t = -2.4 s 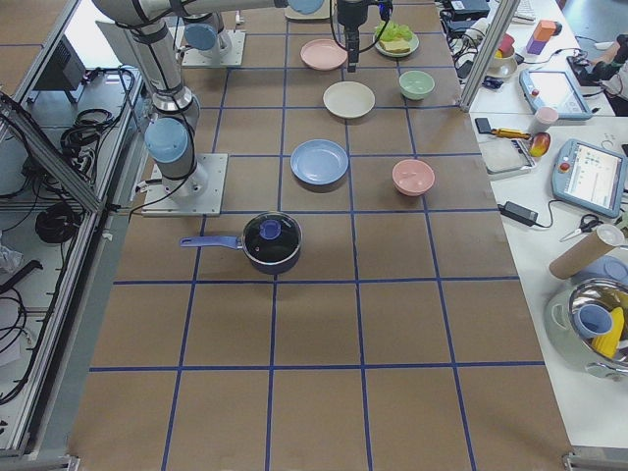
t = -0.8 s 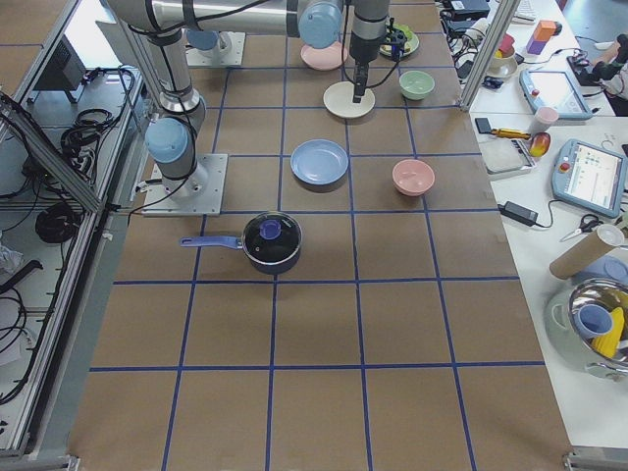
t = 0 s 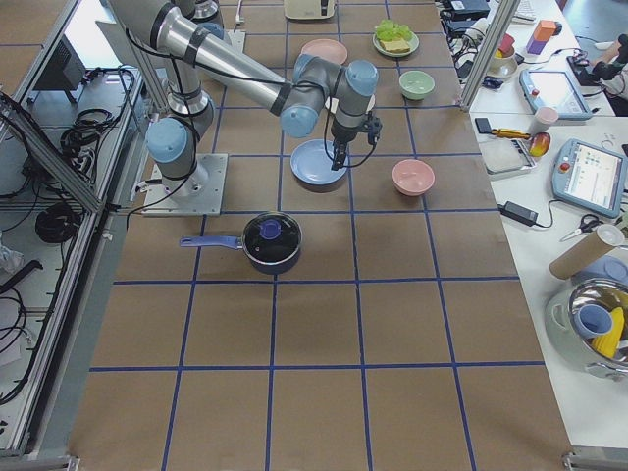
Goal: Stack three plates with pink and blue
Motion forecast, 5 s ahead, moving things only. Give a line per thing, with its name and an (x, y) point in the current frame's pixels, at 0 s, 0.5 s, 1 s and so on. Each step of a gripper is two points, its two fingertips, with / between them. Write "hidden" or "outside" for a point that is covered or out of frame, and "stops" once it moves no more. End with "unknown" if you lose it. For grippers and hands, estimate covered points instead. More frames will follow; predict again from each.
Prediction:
pink plate: (324, 54) (324, 54) (324, 54) (324, 54) (324, 54) (324, 54) (325, 54) (326, 53) (335, 46) (344, 39) (350, 42)
left gripper: (335, 170)/(339, 165) (329, 179)/(333, 173) (323, 189)/(327, 182) (321, 191)/(325, 184) (320, 191)/(324, 184) (319, 191)/(322, 184) (319, 190)/(321, 184) (319, 187)/(321, 183) (322, 186)/(323, 183) stops
right gripper: (325, 15)/(325, 11) (326, 31)/(326, 26) (327, 46)/(327, 42) (327, 55)/(327, 50) (325, 62)/(325, 57) (324, 69)/(324, 64) (325, 69)/(325, 65) (327, 67)/(327, 64) (335, 61)/(335, 58) (342, 55)/(342, 52) (348, 59)/(348, 56)

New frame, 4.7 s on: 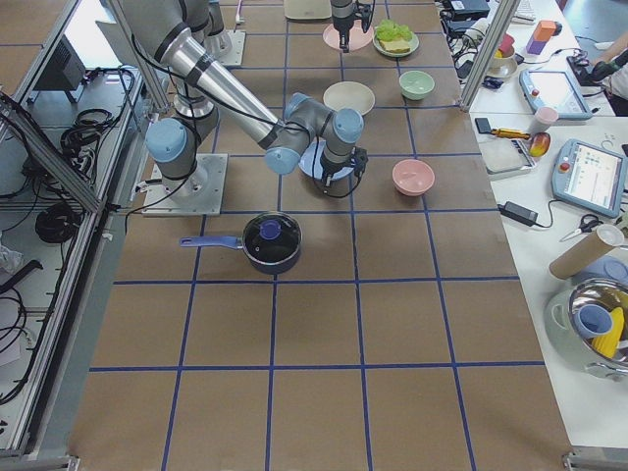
pink plate: (348, 35) (351, 48) (354, 62) (354, 77) (352, 82) (349, 87) (348, 90) (349, 92) (349, 93) (349, 95) hidden
blue plate: (327, 159) (327, 159) (328, 159) (330, 157) (332, 154) (333, 151) (335, 149) (336, 148) (337, 147) (338, 147) (339, 140)
left gripper: (326, 184)/(327, 182) (326, 184)/(327, 182) (326, 184)/(327, 181) (328, 184)/(329, 181) (330, 181)/(331, 178) (332, 178)/(333, 175) (333, 176)/(335, 173) (335, 175)/(337, 173) (336, 175)/(338, 172) (337, 175)/(339, 172) (337, 165)/(339, 163)
right gripper: (345, 52)/(345, 49) (349, 65)/(349, 62) (353, 78)/(353, 75) (352, 94)/(352, 91) (350, 100)/(350, 97) (348, 104)/(348, 101) (348, 108)/(348, 105) (349, 109)/(349, 106) (350, 111)/(350, 108) (351, 113)/(351, 108) (351, 97)/(351, 92)

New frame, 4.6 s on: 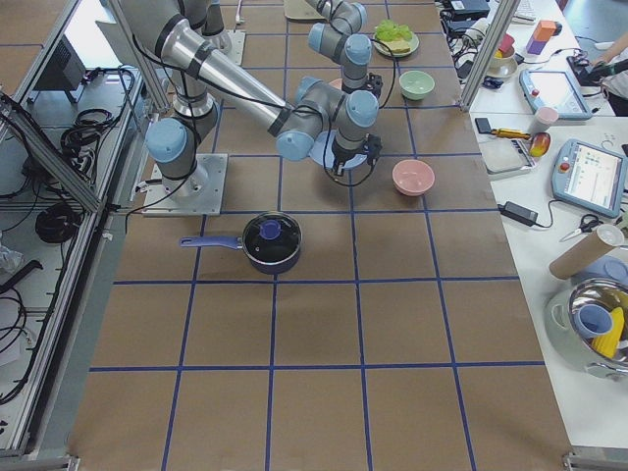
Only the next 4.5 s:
blue plate: (338, 147) (340, 138) (342, 129) (344, 120) (347, 103) (348, 98) stops
left gripper: (337, 175)/(339, 172) (338, 163)/(339, 161) (338, 152)/(340, 149) (339, 141)/(340, 138) (340, 122)/(342, 119) (340, 115)/(342, 112) (340, 110)/(342, 106) (343, 107)/(345, 103) (352, 107)/(355, 103) (362, 108)/(364, 103)
right gripper: (351, 113)/(351, 108) (351, 93)/(351, 88) (351, 74)/(351, 69) (351, 54)/(351, 49) (348, 16)/(348, 12) outside outside outside outside outside

